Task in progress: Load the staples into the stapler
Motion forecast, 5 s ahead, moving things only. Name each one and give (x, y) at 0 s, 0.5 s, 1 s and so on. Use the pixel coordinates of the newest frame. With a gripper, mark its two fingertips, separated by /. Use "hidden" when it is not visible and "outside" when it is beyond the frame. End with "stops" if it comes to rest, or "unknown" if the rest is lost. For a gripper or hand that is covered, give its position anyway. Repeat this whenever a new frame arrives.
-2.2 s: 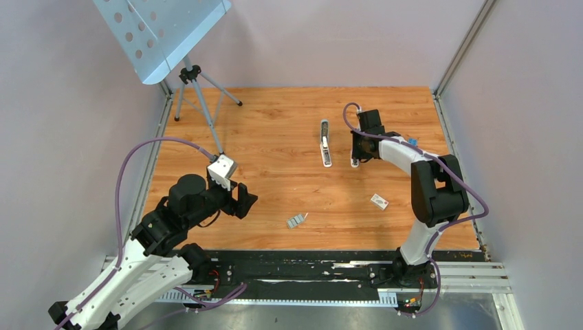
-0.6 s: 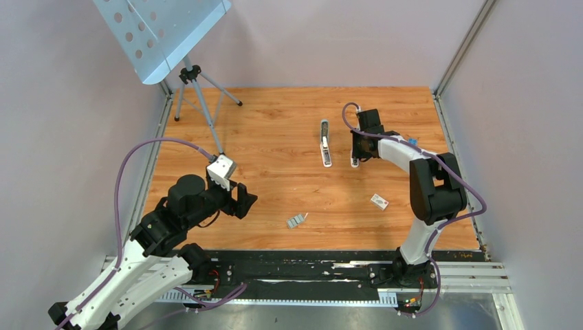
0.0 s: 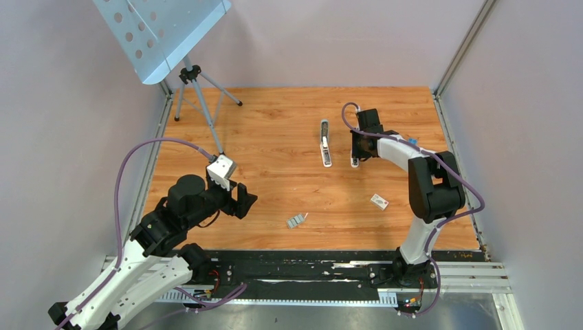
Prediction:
robot's right gripper: (354, 155)/(357, 155) (354, 155)/(357, 155) (354, 155)/(357, 155) (354, 154)/(357, 154) (354, 155)/(357, 155) (354, 155)/(357, 155) (354, 155)/(357, 155) (353, 156)/(356, 156) (340, 184)/(343, 184) stops

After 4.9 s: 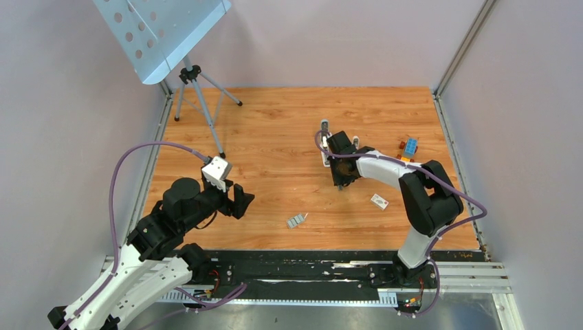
robot's right gripper: (337, 183)/(341, 182) (337, 184)/(340, 183) (342, 180)/(345, 180) (351, 160)/(354, 160) (355, 148)/(358, 148) (356, 149)/(359, 149) stops

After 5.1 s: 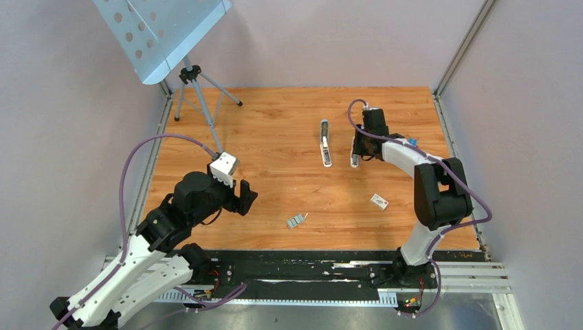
robot's left gripper: (237, 181)/(257, 192) (266, 173)/(283, 181) (270, 172)/(286, 180) (269, 174)/(285, 183) (266, 177)/(282, 185) (264, 177)/(281, 186) (263, 178)/(281, 187) (264, 178)/(281, 187) (290, 181)/(306, 193) (299, 171)/(316, 182) (290, 173)/(308, 184)
robot's right gripper: (355, 149)/(361, 150) (354, 139)/(365, 141) (349, 137)/(362, 137) (355, 148)/(367, 149) (357, 150)/(369, 150) (357, 153)/(368, 153) (357, 154)/(367, 154) (355, 159)/(362, 160) (353, 160)/(364, 162) (349, 146)/(359, 145) (348, 150)/(355, 148)

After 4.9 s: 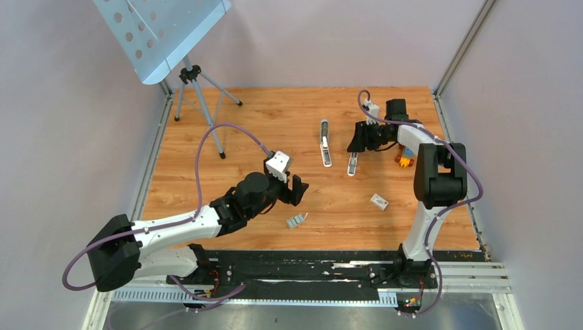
small white stapler: (353, 160) (352, 162) (349, 168) (332, 178) (324, 183) stops
robot's left gripper: (291, 173)/(308, 184) (288, 174)/(306, 185) (285, 175)/(303, 186) (290, 186)/(307, 197) (303, 196)/(314, 205) (309, 191)/(319, 199) (314, 190)/(321, 195) (315, 189)/(320, 192) stops
robot's right gripper: (348, 150)/(355, 148) (349, 152)/(353, 151) (350, 156)/(352, 155) (335, 165)/(337, 164) (323, 172)/(326, 171) (323, 171)/(332, 168) (329, 173)/(335, 171) (329, 170)/(334, 168) (328, 172)/(332, 171) (326, 175)/(330, 174) (323, 177)/(329, 176)

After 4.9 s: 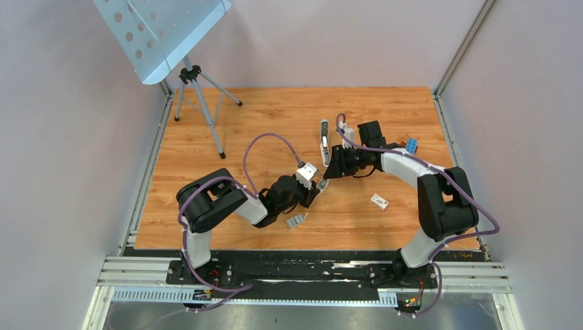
robot's left gripper: (317, 187)/(320, 190) (317, 187)/(320, 190) (317, 188)/(320, 190) (313, 190)/(318, 193) (304, 182)/(313, 186) (305, 182)/(313, 185) (311, 184)/(317, 187) (302, 175)/(310, 179) (279, 192)/(287, 194) (274, 211)/(279, 212) (278, 217)/(281, 217)
robot's right gripper: (324, 177)/(329, 176) (323, 178)/(327, 177) (322, 178)/(326, 178) (322, 179)/(326, 179) (320, 182)/(326, 183) (318, 186)/(323, 187) (317, 187)/(322, 188) (320, 176)/(328, 176) (311, 193)/(318, 191) (295, 218)/(304, 214) (290, 221)/(299, 216)

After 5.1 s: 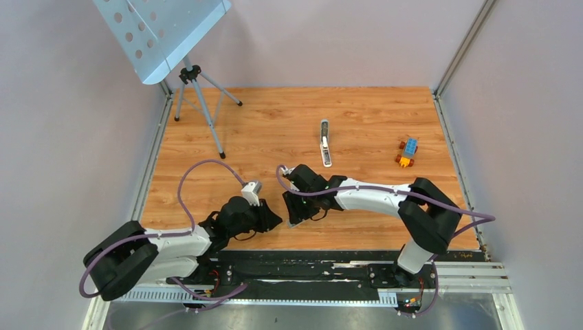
robot's left gripper: (279, 218)/(282, 218) (285, 221)/(287, 222) (286, 220)/(288, 221) (286, 220)/(288, 220) (282, 216)/(284, 216) (266, 209)/(271, 209) (263, 211)/(268, 211) (264, 212)/(272, 213) (276, 204)/(288, 212) (289, 200)/(294, 209) (293, 198)/(293, 204)
robot's right gripper: (291, 222)/(299, 217) (289, 222)/(297, 218) (287, 223)/(295, 219) (288, 221)/(295, 218) (288, 220)/(291, 218) (290, 220)/(293, 219) (293, 221)/(294, 221) (294, 218)/(294, 218) (301, 201)/(301, 201) (295, 196)/(295, 196) (293, 191)/(293, 191)

